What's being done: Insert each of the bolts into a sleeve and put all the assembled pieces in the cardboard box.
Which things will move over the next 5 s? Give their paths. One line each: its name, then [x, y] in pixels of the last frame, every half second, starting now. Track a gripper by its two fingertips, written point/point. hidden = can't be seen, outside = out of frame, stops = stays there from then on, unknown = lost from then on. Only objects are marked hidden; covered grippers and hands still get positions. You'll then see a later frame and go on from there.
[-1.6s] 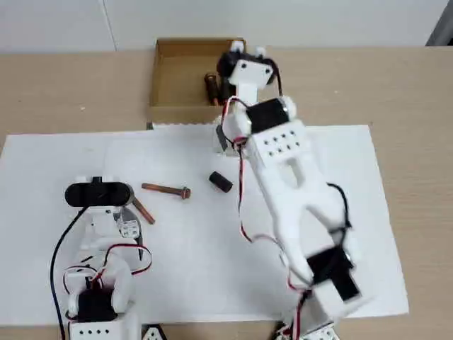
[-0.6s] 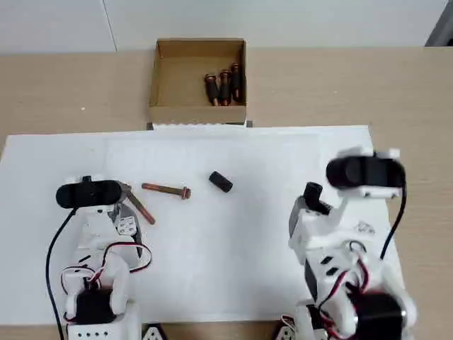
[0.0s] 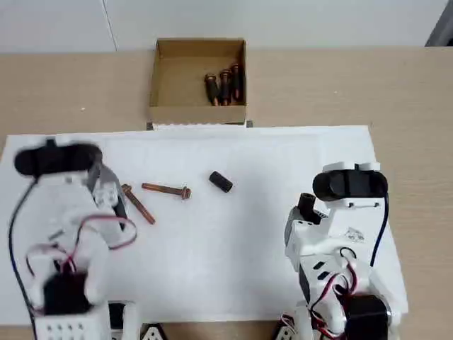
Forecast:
black sleeve: [306, 205] [307, 205] [307, 205] [307, 205] [307, 205] [307, 206] [308, 207] [309, 209] [307, 207] [298, 195] [262, 193]
copper bolt: [167, 190] [167, 190] [167, 190] [167, 190] [167, 190] [167, 190] hidden hidden hidden [185, 178] [178, 192]
left gripper: [91, 165]/[100, 164] [113, 163]/[122, 169] [136, 160]/[144, 173] [153, 170]/[156, 189] [167, 178]/[168, 197] [173, 184]/[173, 195] [172, 177]/[175, 186] [171, 169]/[176, 178] [172, 165]/[180, 172] [182, 171]/[192, 176] [176, 180]/[190, 183]
right gripper: [297, 208]/[314, 211] [297, 209]/[315, 212] [297, 209]/[315, 212] [297, 209]/[315, 212] [297, 209]/[315, 212] [297, 209]/[315, 213] [298, 212]/[316, 213] [299, 214]/[317, 214] [298, 213]/[315, 211] [290, 200]/[306, 197] [253, 200]/[270, 194]

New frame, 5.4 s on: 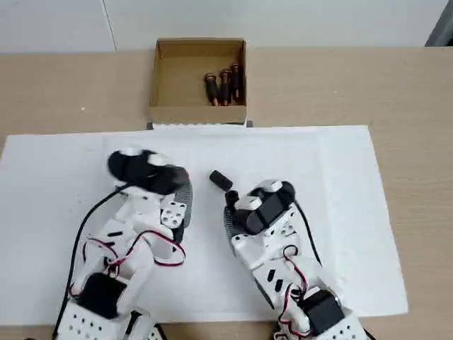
black sleeve: [233, 200] [213, 211] [212, 214] [210, 214] [208, 214] [206, 215] [210, 212] [205, 216] stops
left gripper: [171, 177]/[184, 178] [167, 183]/[180, 183] [166, 178]/[180, 176] [163, 178]/[178, 176] [161, 177]/[175, 175] [159, 180]/[174, 178] [159, 178]/[174, 177] [168, 181]/[182, 179] [166, 178]/[180, 176] stops
right gripper: [226, 208]/[241, 200] [207, 219]/[222, 209] [208, 222]/[222, 211] [206, 222]/[220, 211] [204, 222]/[218, 211] [202, 222]/[216, 211] [205, 220]/[219, 209] [200, 224]/[214, 212] stops

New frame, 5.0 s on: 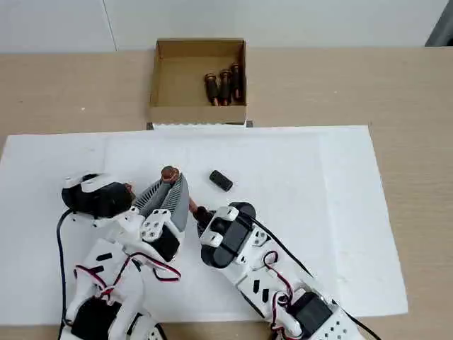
black sleeve: [204, 217] [205, 216] [204, 216] [203, 216] [202, 214] [208, 210] [221, 203] [233, 195] [230, 143] [228, 108] hidden
copper bolt: [180, 189] [187, 193] [188, 193] [192, 198] [197, 208] [207, 208] [220, 200] [232, 193] [229, 140] [227, 106] hidden
left gripper: [165, 178]/[180, 176] [171, 181]/[187, 179] [173, 182]/[188, 180] [178, 188]/[195, 187] [185, 201]/[208, 203] [177, 202]/[199, 204] [158, 196]/[174, 197] [140, 190]/[149, 189] [143, 192]/[152, 192] stops
right gripper: [199, 225]/[214, 213] [199, 224]/[214, 212] [198, 224]/[213, 212] [197, 224]/[213, 211] [197, 223]/[212, 211] [203, 217]/[218, 205] [214, 208]/[229, 197] [224, 198]/[241, 189] [221, 149]/[238, 142] [214, 106]/[230, 99] [201, 84]/[214, 76]

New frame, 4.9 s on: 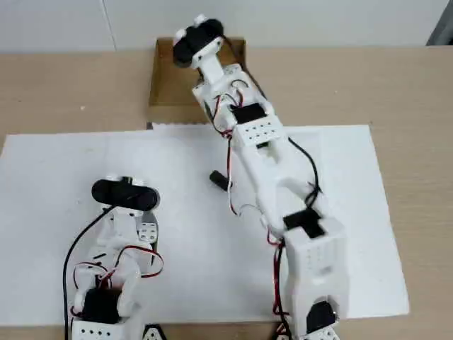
black sleeve: [221, 181] [221, 181] [221, 181] [221, 181] [220, 182] [219, 182] [219, 182] hidden hidden [283, 172] [340, 199]
left gripper: [145, 194]/[154, 194] [145, 194]/[154, 194] [145, 194]/[154, 194] [145, 194]/[154, 194] [145, 194]/[154, 194] [145, 194]/[154, 194] [145, 194]/[153, 194] [138, 193]/[146, 193] [128, 193]/[137, 193] [110, 195]/[121, 193] [107, 194]/[126, 187]
right gripper: [202, 81]/[216, 74] [196, 92]/[211, 81] [197, 100]/[218, 83] [209, 115]/[231, 96] [210, 140]/[229, 124] [212, 165]/[228, 152] [213, 184]/[226, 174] [218, 165]/[232, 155] [230, 154]/[245, 146] [273, 178]/[291, 175] [329, 203]/[349, 206]

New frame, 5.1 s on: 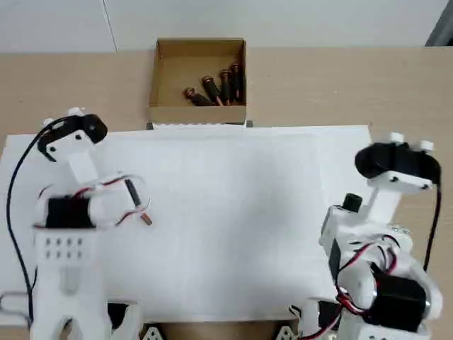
black sleeve: [352, 205] [365, 210] [362, 212] [361, 212] [360, 209] [362, 207] [363, 226] [345, 219] [300, 201] [256, 194] [225, 199]
copper bolt: [134, 205] [134, 205] [134, 205] [134, 205] [137, 193] [143, 169] [142, 171] [132, 188] [136, 190] [141, 175] [162, 167]
left gripper: [106, 194]/[127, 186] [108, 192]/[130, 178] [110, 193]/[134, 177] [117, 200]/[135, 187] [124, 187]/[134, 180] [130, 161]/[141, 155] [130, 159]/[142, 154] [122, 179]/[136, 177] [124, 183]/[139, 180] [125, 167]/[141, 163] [142, 157]/[160, 152]
right gripper: [340, 208]/[360, 212] [350, 210]/[372, 219] [348, 212]/[370, 221] [346, 212]/[368, 220] [346, 210]/[368, 218] [349, 208]/[370, 216] [351, 217]/[372, 225] [336, 219]/[355, 220] [291, 205]/[309, 201] [248, 201]/[265, 193] [217, 204]/[233, 193]

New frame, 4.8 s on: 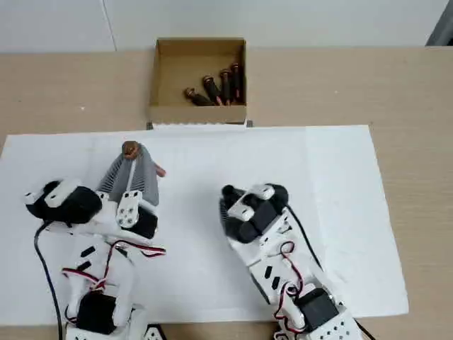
black sleeve: [231, 195] [216, 203] [217, 204] [216, 205] [215, 205] hidden hidden [262, 193] [260, 161] [239, 102] [225, 69]
copper bolt: [144, 160] [190, 178] [198, 187] [205, 194] [211, 201] [214, 204] [239, 197] [262, 189] [260, 159] [239, 100] [224, 67]
left gripper: [125, 151]/[142, 146] [169, 165]/[187, 161] [178, 172]/[195, 169] [185, 180]/[207, 181] [193, 187]/[219, 193] [193, 184]/[224, 192] [168, 186]/[187, 189] [147, 188]/[155, 188] stops
right gripper: [222, 201]/[239, 191] [208, 208]/[224, 195] [206, 206]/[223, 194] [206, 208]/[223, 194] [207, 209]/[222, 194] [207, 210]/[223, 195] [230, 202]/[247, 192] [252, 192]/[270, 189] [249, 163]/[268, 161] [229, 109]/[247, 104] [212, 77]/[228, 71]

